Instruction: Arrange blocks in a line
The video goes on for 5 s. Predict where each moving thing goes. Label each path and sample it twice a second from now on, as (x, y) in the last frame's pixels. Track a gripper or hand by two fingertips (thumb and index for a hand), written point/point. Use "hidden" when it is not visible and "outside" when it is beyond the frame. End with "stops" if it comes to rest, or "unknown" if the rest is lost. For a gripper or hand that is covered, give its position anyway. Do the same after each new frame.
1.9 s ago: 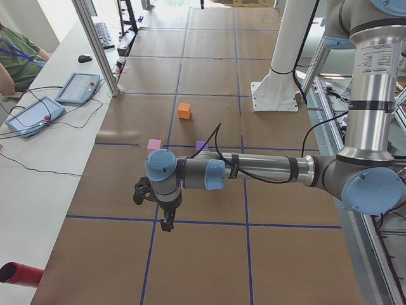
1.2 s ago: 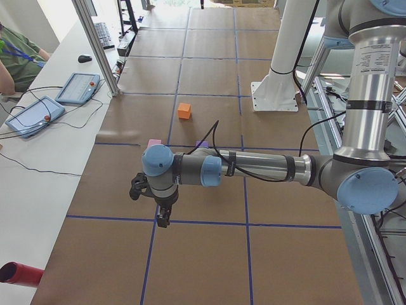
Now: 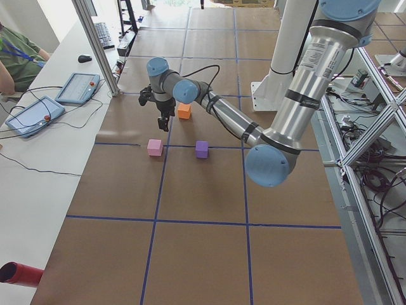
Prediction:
orange cube: (184, 111) (184, 111) (184, 111) (184, 111) (184, 111) (184, 111) (184, 110) (183, 107) (181, 107) (180, 114) (180, 130)
black robot gripper: (163, 130)/(166, 131) (169, 123)/(171, 123) (174, 117)/(176, 116) (180, 111)/(181, 108) (181, 113)/(183, 109) (183, 115)/(184, 110) (183, 114)/(184, 109) (183, 110)/(183, 106) (181, 110)/(182, 106) (180, 117)/(180, 112) (180, 133)/(180, 128)

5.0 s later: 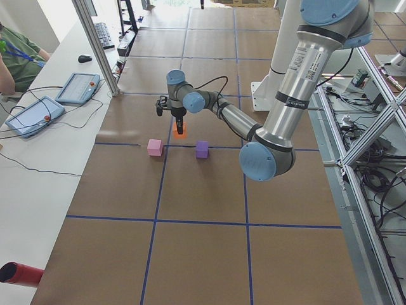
orange cube: (180, 130) (179, 136) (179, 142) (178, 148) stops
black robot gripper: (180, 133)/(180, 128) (179, 140)/(180, 134) (178, 146)/(179, 140) (178, 152)/(178, 146) (178, 152)/(179, 146) (179, 151)/(179, 146) (178, 152)/(180, 146) (173, 157)/(175, 151) (163, 166)/(165, 161) (153, 176)/(155, 171) (154, 201)/(156, 197)
person's hand: outside outside outside outside outside outside (4, 53)/(7, 57) (5, 51)/(8, 55) (6, 48)/(10, 53) (7, 45)/(12, 51) (10, 43)/(15, 49)

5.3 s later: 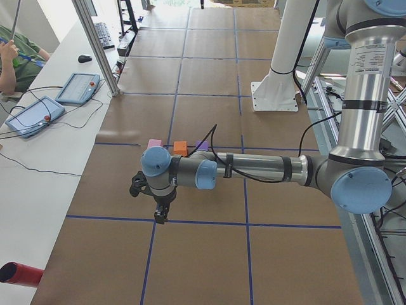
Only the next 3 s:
black robot gripper: (159, 223)/(162, 219) (165, 229)/(167, 225) (170, 235)/(172, 230) stops
person's hand: (12, 41)/(17, 48) (8, 41)/(13, 48) (4, 41)/(10, 48) outside outside outside outside

